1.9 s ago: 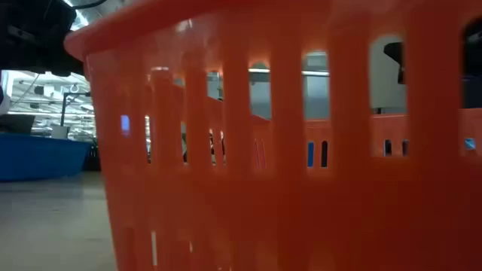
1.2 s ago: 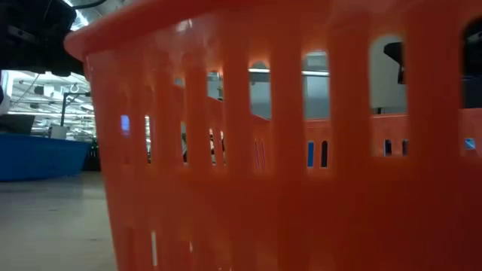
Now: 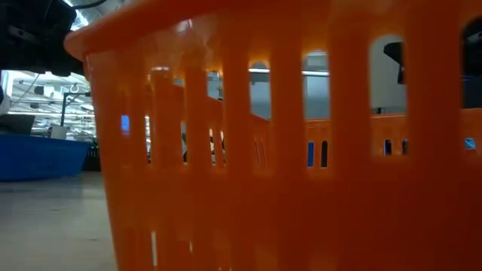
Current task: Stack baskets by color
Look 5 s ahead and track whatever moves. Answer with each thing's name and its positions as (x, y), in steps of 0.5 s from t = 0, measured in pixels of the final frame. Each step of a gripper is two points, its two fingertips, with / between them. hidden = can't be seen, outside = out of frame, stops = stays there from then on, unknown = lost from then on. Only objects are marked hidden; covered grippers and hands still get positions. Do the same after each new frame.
blue plastic basket: (36, 157) (36, 157) (36, 157) (36, 157) (36, 157) (36, 157) (36, 157) (36, 157) (36, 157) (36, 157) (51, 142)
left gripper: (139, 64)/(147, 64) (140, 47)/(148, 47) (140, 45)/(148, 45) (126, 62)/(136, 61) (112, 79)/(123, 78) (93, 94)/(106, 92) (73, 108)/(87, 106) (61, 123)/(76, 123) (56, 139)/(71, 142) (49, 157)/(60, 162) (76, 147)/(81, 151)

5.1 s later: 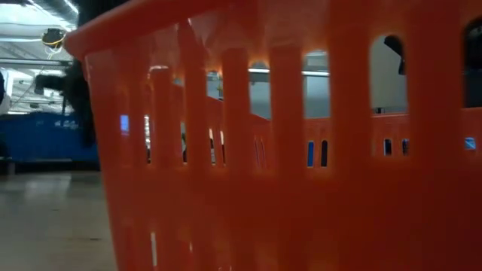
blue plastic basket: (54, 138) (179, 87) (246, 92) (245, 105) (229, 110) (224, 117) (229, 113) (231, 113) (227, 123) stops
left gripper: (83, 143)/(88, 147) (188, 83)/(194, 84) (235, 83)/(241, 84) (233, 102)/(240, 103) (237, 109)/(249, 109) (242, 120)/(255, 120) (241, 116)/(254, 116) (236, 103)/(250, 103) (233, 102)/(252, 100) (233, 102)/(253, 100) (232, 89)/(248, 89)

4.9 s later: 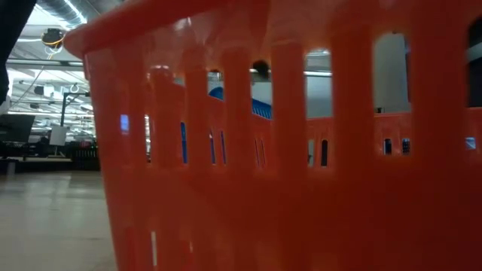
blue plastic basket: (227, 123) (227, 123) (227, 125) (227, 126) (227, 126) (227, 126) (227, 126) (226, 132) (224, 138) (222, 143) (222, 143)
left gripper: (232, 87)/(249, 87) (233, 98)/(247, 98) (236, 109)/(255, 109) (234, 104)/(250, 104) (232, 98)/(245, 98) (232, 104)/(245, 104) (232, 102)/(247, 102) (232, 104)/(249, 104) (232, 107)/(251, 105) (229, 110)/(249, 108) (217, 122)/(234, 121)

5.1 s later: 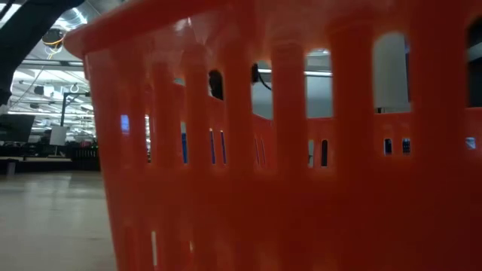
blue plastic basket: (222, 143) (222, 143) (223, 139) (224, 127) (234, 87) (231, 90) (229, 104) (230, 118) (233, 128) (233, 130) (227, 142)
left gripper: (215, 124)/(232, 124) (200, 139)/(211, 139) (200, 138)/(208, 138) (202, 125)/(209, 125) (197, 85)/(203, 85) (196, 85)/(202, 85) (194, 99)/(202, 99) (193, 104)/(204, 103) (192, 99)/(208, 97) (190, 83)/(205, 83) (200, 108)/(215, 108)

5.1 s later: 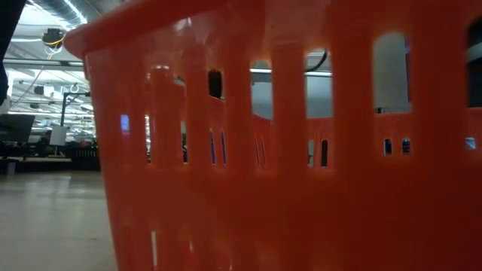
black plastic basket: hidden hidden hidden hidden hidden hidden hidden hidden (23, 24) (88, 86) (117, 103)
left gripper: (202, 113)/(217, 113) (188, 60)/(202, 60) (118, 28)/(129, 28) outside outside outside outside outside outside (117, 94)/(123, 94) (132, 97)/(138, 97)

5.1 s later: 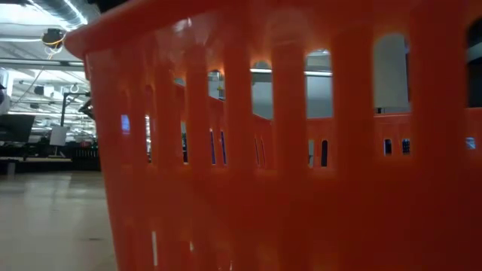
black plastic basket: (120, 104) (114, 114) (117, 134) (115, 141) (114, 148) (113, 154) stops
left gripper: (136, 98)/(142, 98) (134, 109)/(140, 109) (134, 128)/(140, 128) (135, 133)/(143, 133) (135, 139)/(147, 139) (135, 137)/(149, 137) (135, 108)/(151, 108) (136, 87)/(154, 87) (136, 83)/(154, 83) stops
right gripper: outside outside outside outside outside outside outside outside outside (359, 87)/(369, 89) (360, 111)/(371, 113)

